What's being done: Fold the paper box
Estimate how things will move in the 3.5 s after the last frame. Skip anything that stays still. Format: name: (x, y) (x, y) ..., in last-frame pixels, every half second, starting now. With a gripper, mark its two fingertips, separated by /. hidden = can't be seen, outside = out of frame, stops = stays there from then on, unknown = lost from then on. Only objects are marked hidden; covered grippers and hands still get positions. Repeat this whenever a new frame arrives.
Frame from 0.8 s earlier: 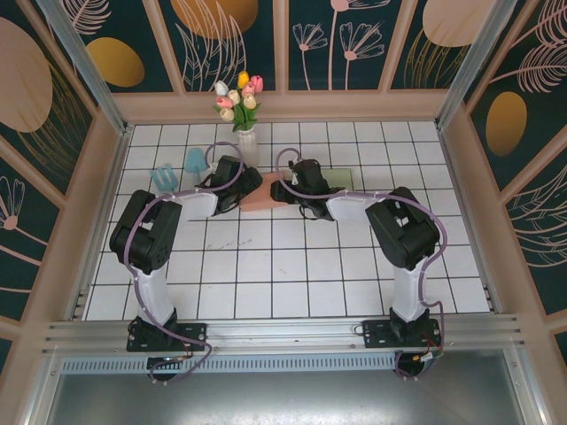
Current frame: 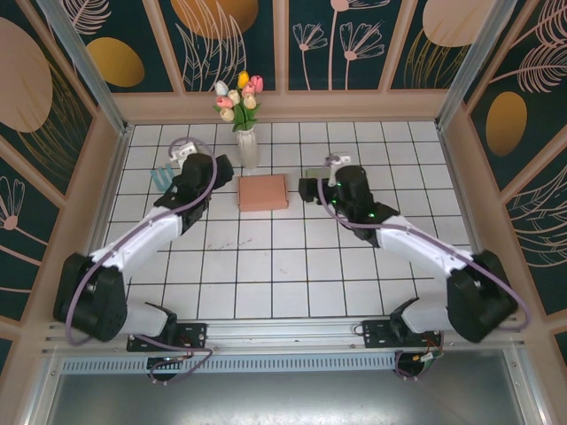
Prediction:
robot's left gripper: (192, 174)/(220, 161) (153, 202)/(184, 192) (150, 207)/(182, 199) (146, 198)/(178, 191) (148, 197)/(179, 190) stops
robot's right gripper: (304, 180)/(331, 177) (381, 188)/(412, 196) (391, 191)/(421, 200) (382, 194)/(412, 198) stops

